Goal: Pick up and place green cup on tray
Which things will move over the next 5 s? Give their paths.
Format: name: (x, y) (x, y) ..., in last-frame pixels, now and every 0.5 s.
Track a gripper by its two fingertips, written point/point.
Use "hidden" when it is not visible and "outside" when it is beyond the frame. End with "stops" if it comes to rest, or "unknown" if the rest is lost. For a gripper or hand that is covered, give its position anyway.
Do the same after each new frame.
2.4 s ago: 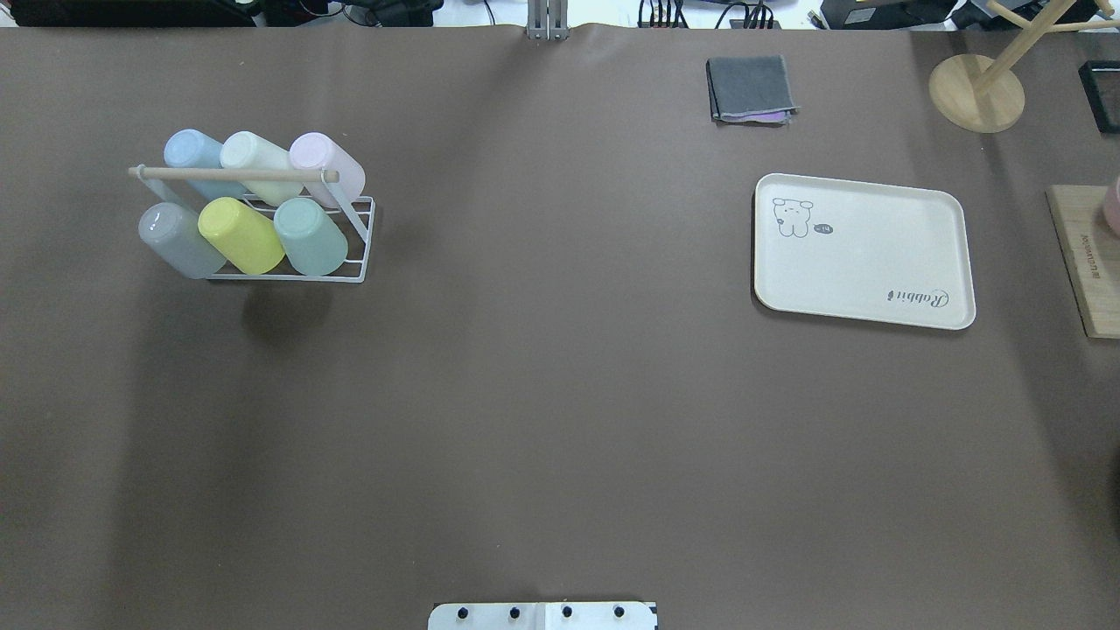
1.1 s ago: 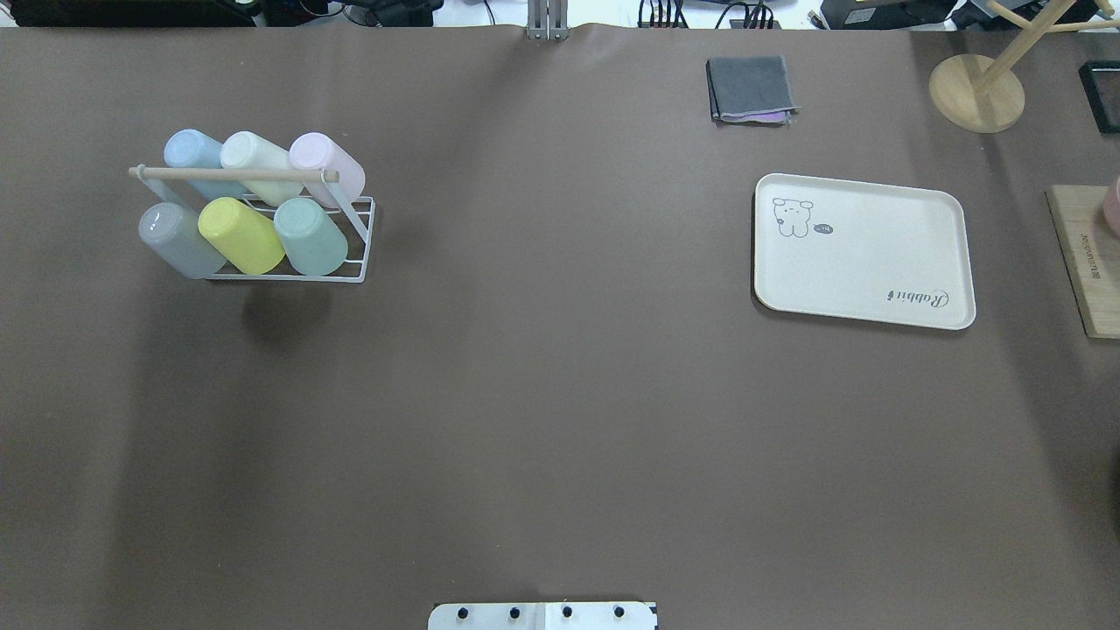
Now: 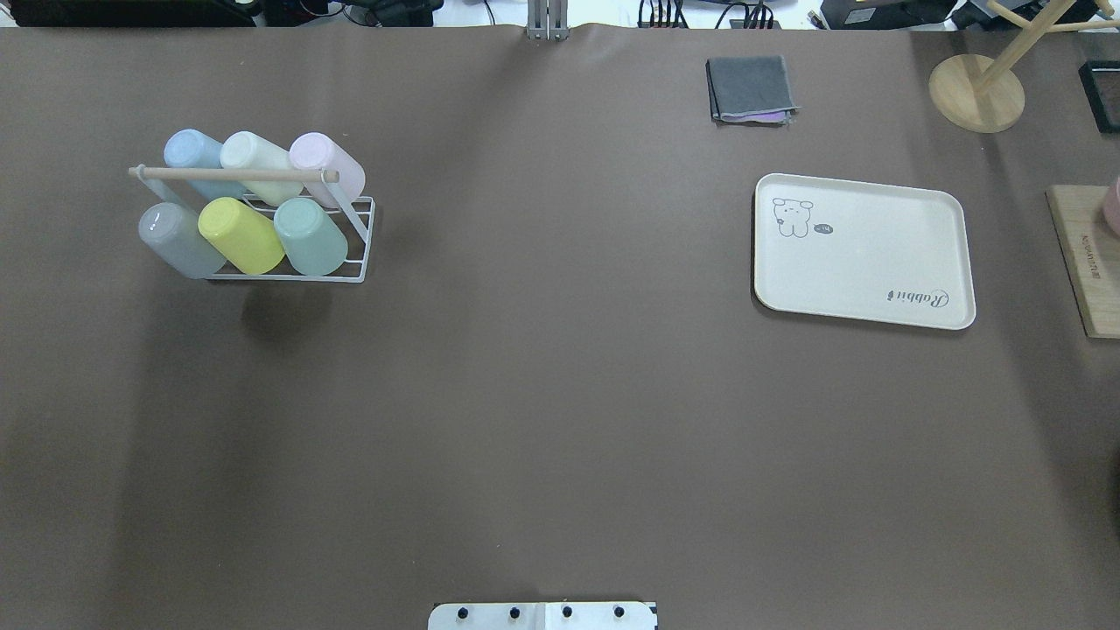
robot's left gripper: outside outside outside outside outside outside outside (34, 195)/(101, 245) (124, 183)/(165, 256) (195, 199)/(205, 282) (266, 222)/(240, 300)
robot's right gripper: outside outside outside outside outside (1070, 247)/outside (1025, 225)/(1084, 222) (988, 231)/(1045, 229) (957, 234)/(1011, 233) (939, 249)/(993, 246) (939, 258)/(987, 256)

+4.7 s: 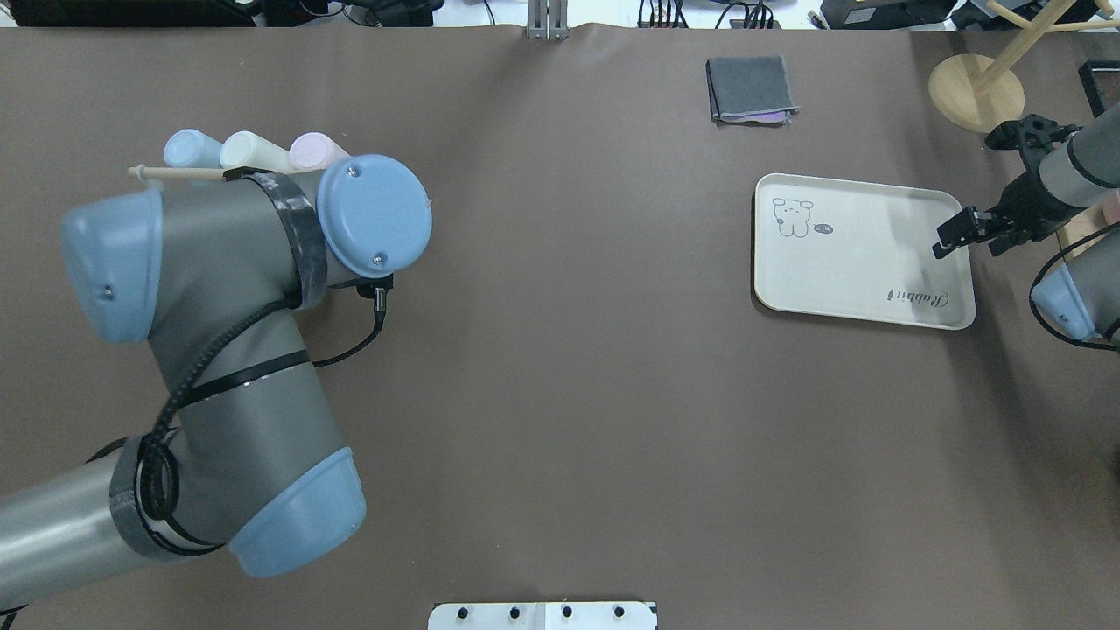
white rectangular tray: (863, 250) (863, 250) (863, 250) (863, 250) (864, 268) (857, 252) (842, 230) (785, 210) (649, 223) (591, 244) (562, 263)
robot's left gripper: (220, 219)/(219, 303) (294, 227)/(257, 299) (334, 212)/(284, 273) (357, 212)/(301, 267) (343, 220)/(287, 274) (338, 233)/(284, 284) (337, 240)/(285, 288) (342, 233)/(288, 279) (342, 221)/(286, 263) (327, 211)/(273, 255) (322, 213)/(271, 256)
robot's right gripper: (938, 254)/(990, 251) (940, 259)/(984, 257) (945, 262)/(978, 261) (949, 263)/(973, 263) (960, 265)/(964, 264) (957, 241)/(960, 241) (939, 206)/(941, 206) (859, 193)/(862, 193) (754, 213)/(757, 214) (695, 240)/(698, 240) (668, 261)/(671, 262)

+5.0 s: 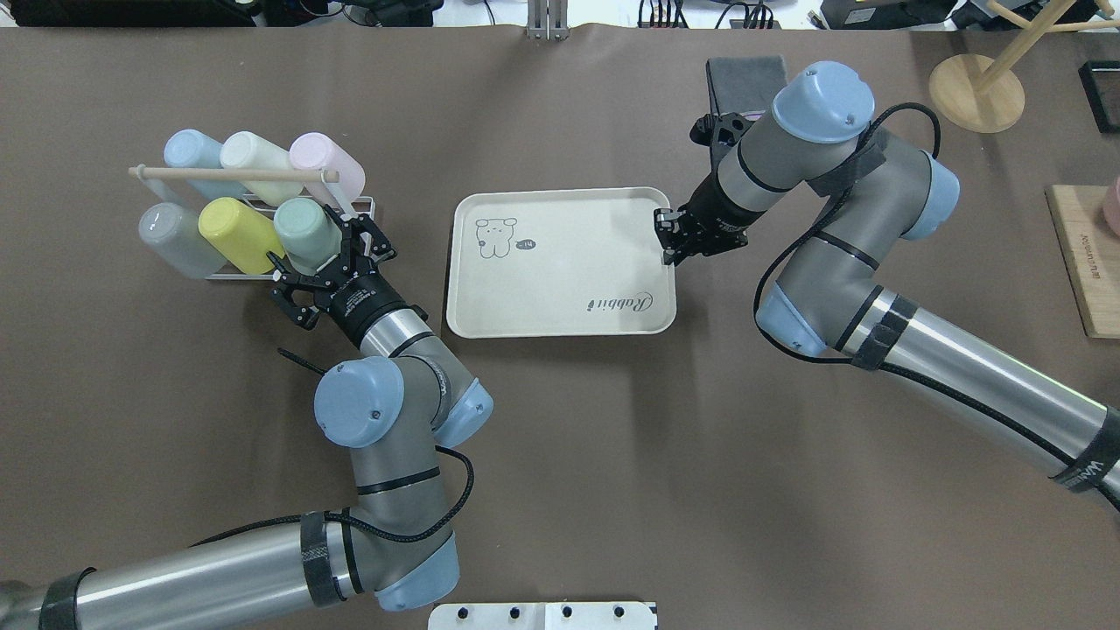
green cup: (310, 236) (305, 238) (303, 236) (297, 228) (285, 218) (288, 230) (299, 251) (405, 257) (480, 215) (529, 194) (548, 208)
robot's left gripper: (322, 212)/(271, 255) (319, 214)/(272, 254) (313, 214)/(273, 247) (308, 207)/(266, 241) (298, 194)/(253, 230) (287, 191)/(245, 237) (296, 222)/(288, 281) (371, 250)/(406, 294) (478, 216)/(528, 234) (504, 213)/(553, 215) (512, 223)/(560, 222)
robot's right gripper: (669, 260)/(672, 260) (662, 276)/(665, 276) (652, 273)/(683, 276) (710, 209)/(767, 219) (834, 151)/(894, 160) (968, 156)/(1035, 164) (1115, 205)/outside outside outside outside outside

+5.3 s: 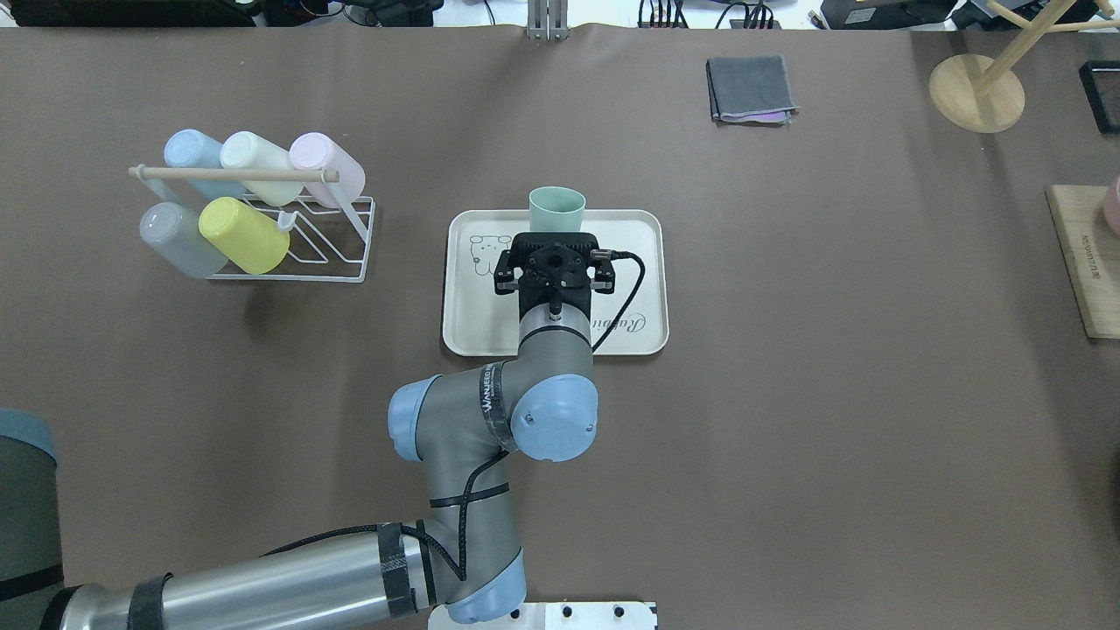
green cup: (557, 217) (554, 219) (557, 224) (557, 229) (560, 238) (561, 252) (558, 263) (550, 268) (551, 271) hidden hidden
robot's left gripper: (527, 237)/(575, 237) (524, 239)/(570, 241) (531, 244)/(576, 245) (531, 250)/(576, 251) (534, 256)/(579, 257) (538, 268)/(583, 269) (536, 279)/(580, 280) (514, 278)/(577, 279) (512, 268)/(578, 270) (528, 251)/(597, 259) (500, 162)/(567, 182)

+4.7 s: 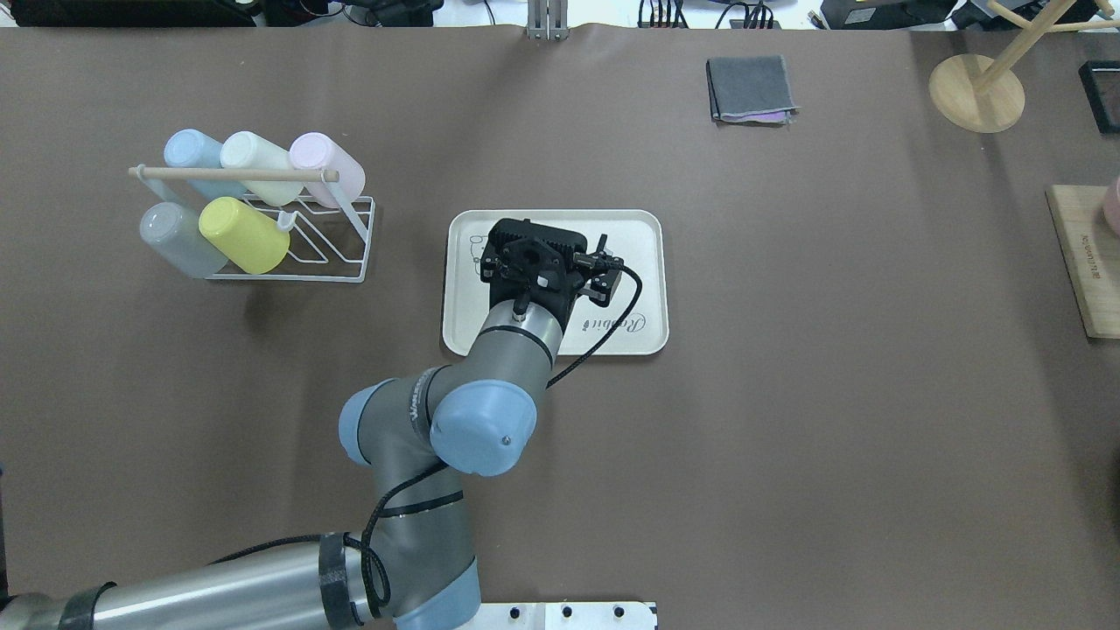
robot's left gripper: (528, 224)/(598, 238) (473, 132)/(540, 157) (307, 81)/(374, 114) (101, 88)/(171, 110) outside outside outside outside outside stops

